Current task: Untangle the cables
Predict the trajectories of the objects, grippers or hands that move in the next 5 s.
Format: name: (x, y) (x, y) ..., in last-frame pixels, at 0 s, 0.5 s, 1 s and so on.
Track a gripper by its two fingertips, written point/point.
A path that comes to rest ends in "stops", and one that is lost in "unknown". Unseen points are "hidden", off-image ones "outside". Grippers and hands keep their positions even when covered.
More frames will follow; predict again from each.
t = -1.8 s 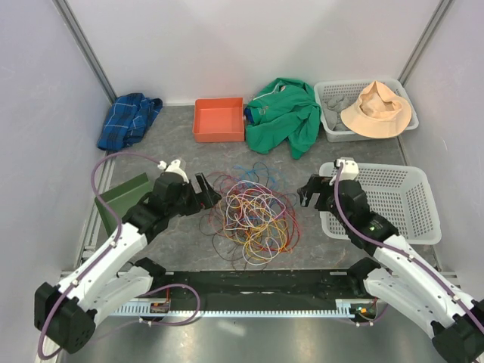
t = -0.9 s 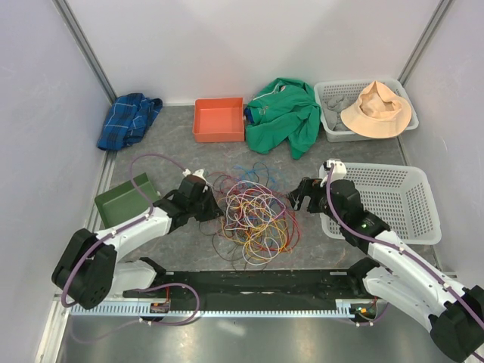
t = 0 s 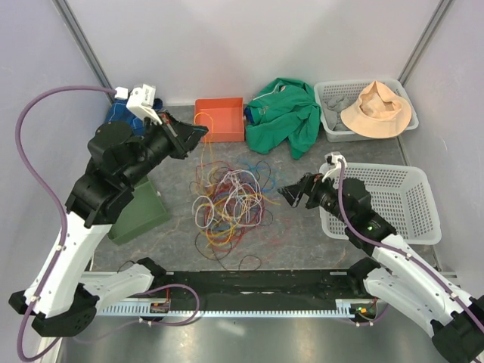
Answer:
yellow cable: (216, 175) (225, 172) (219, 140) (197, 118) (168, 162) (150, 194) (145, 206) (139, 207) (136, 206) (134, 208) (134, 212)
white cable: (227, 201) (231, 206) (231, 207) (223, 215) stops
robot's left gripper: (207, 128)/(207, 128) (223, 134)/(223, 134) (207, 101)/(207, 101) (181, 69)/(181, 69) (174, 134)/(174, 134) (124, 172)/(124, 172) (117, 193)/(117, 193) (118, 200)/(118, 200) (99, 157)/(99, 157) (110, 192)/(110, 192) (109, 208)/(120, 182)
robot's right gripper: (280, 188)/(298, 185) (248, 187)/(261, 176) (244, 180)/(259, 170) (247, 188)/(264, 180) (259, 197)/(276, 189) (263, 204)/(280, 195) (264, 208)/(281, 199) (262, 210)/(279, 201) (261, 211)/(277, 202) (263, 212)/(279, 202) (265, 212)/(281, 203)

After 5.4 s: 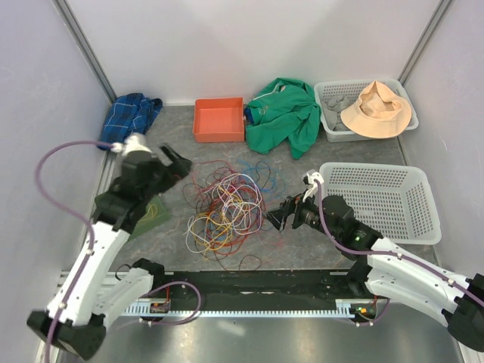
white cable: (222, 215) (222, 215) (228, 202) (245, 164) (248, 162) (247, 161) (255, 136) (285, 151) (286, 141) (311, 143) (368, 181)
robot's left gripper: (169, 177)/(190, 163) (219, 209)/(237, 206) (240, 178)/(240, 178) (259, 144)/(259, 144) (262, 143)/(262, 143) (259, 143)/(259, 143) (198, 157)/(222, 158) (213, 175)/(235, 176) (206, 199)/(226, 194) (208, 209)/(228, 202) (215, 215)/(235, 209)
robot's right gripper: (264, 213)/(281, 204) (270, 212)/(289, 204) (272, 211)/(292, 202) (273, 205)/(291, 194) (251, 202)/(266, 191) (241, 192)/(241, 192) (267, 123)/(267, 123) (292, 110)/(292, 110) (298, 123)/(298, 123) (361, 123)/(361, 123) (382, 168)/(383, 169)

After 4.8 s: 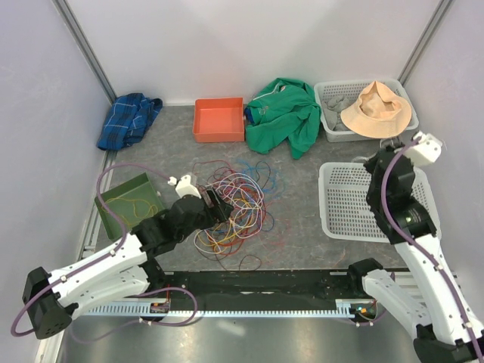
white cable: (365, 165) (373, 208) stops
white cable: (237, 206) (237, 206) (237, 206) (237, 206) (239, 211) (241, 194) (239, 191) (238, 191) (237, 191) (263, 179) (293, 159)
pink cable: (239, 203) (239, 203) (239, 203) (239, 203) (240, 209) (238, 204) (237, 204) (237, 204) (237, 204) (243, 208) (249, 212)
robot's left gripper: (212, 213)/(232, 206) (217, 216)/(238, 210) (219, 219)/(240, 214) (236, 208)/(252, 204) (239, 202)/(239, 202) (246, 180)/(246, 180) (243, 181)/(243, 181) (240, 182)/(240, 182) (240, 182)/(240, 182) (217, 180)/(238, 183) (204, 182)/(228, 182)
robot's right gripper: (384, 150)/(384, 150) (358, 161)/(380, 177) (284, 184)/(304, 184) (277, 201)/(296, 199) (278, 201)/(298, 197) (269, 193)/(283, 185) (256, 185)/(270, 179) (255, 179)/(269, 172) (245, 172)/(253, 169) (264, 138)/(264, 138) (310, 91)/(310, 91)

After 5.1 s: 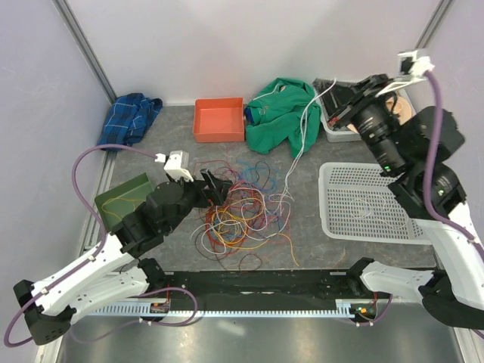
white cable: (297, 155) (296, 150) (290, 153) (289, 157) (284, 162) (276, 136) (287, 107) (345, 159) (361, 198) (357, 209) (354, 209)
robot's left gripper: (207, 181)/(230, 181) (235, 179)/(248, 194) (268, 179)/(275, 204) (289, 179)/(295, 197) (294, 189)/(294, 189) (275, 104)/(275, 104) (319, 89)/(319, 89) (364, 135)/(364, 135) (378, 181)/(378, 181) (357, 176)/(374, 189) (260, 168)/(286, 173)
robot's right gripper: (319, 80)/(319, 80) (309, 77)/(309, 77) (296, 84)/(296, 84) (295, 96)/(295, 96) (289, 109)/(306, 106) (310, 157)/(334, 155) (318, 180)/(340, 181) (401, 149)/(422, 154) (374, 151)/(400, 155) (372, 150)/(397, 155) (305, 173)/(331, 172)

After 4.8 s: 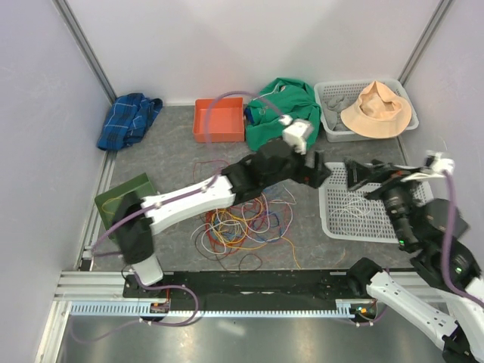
pink cable: (250, 213) (250, 213) (250, 213) (250, 213) (248, 208) (247, 203) (251, 195) (255, 190) (254, 190) (253, 186) (250, 177)
robot's left gripper: (307, 161)/(331, 172) (216, 198)/(239, 197) (196, 216)/(218, 208) (188, 221)/(206, 209) (185, 221)/(203, 209) (185, 210)/(202, 199) (228, 184)/(251, 193) (237, 165)/(260, 176) (245, 157)/(245, 157) (223, 84)/(223, 84) (234, 59)/(234, 59)
robot's right gripper: (345, 156)/(372, 159) (289, 196)/(313, 196) (257, 187)/(281, 183) (226, 192)/(247, 184) (237, 181)/(237, 181) (256, 159)/(256, 159) (271, 149)/(271, 149) (273, 144)/(273, 144) (280, 147)/(301, 140) (297, 161)/(323, 155) (274, 167)/(296, 156)

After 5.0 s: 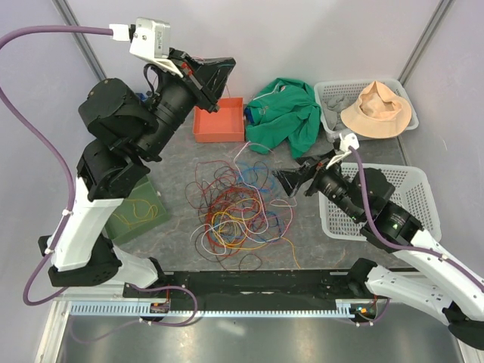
pink cable: (250, 177) (250, 180) (250, 179) (270, 156) (275, 150) (274, 153) (278, 152) (280, 154) (281, 155) (279, 155) (277, 155)
robot's left gripper: (234, 59)/(234, 59) (252, 74)/(252, 74) (247, 107)/(263, 112) (202, 159)/(228, 166) (218, 164)/(241, 178) (236, 154)/(255, 174) (264, 156)/(292, 171) (263, 159)/(293, 172) (247, 149)/(281, 160) (258, 138)/(291, 146) (246, 136)/(280, 143)
robot's right gripper: (275, 169)/(297, 158) (244, 147)/(265, 134) (244, 127)/(244, 127) (282, 83)/(282, 83) (278, 101)/(278, 101) (273, 128)/(273, 128) (278, 128)/(278, 128) (281, 131)/(281, 131) stops

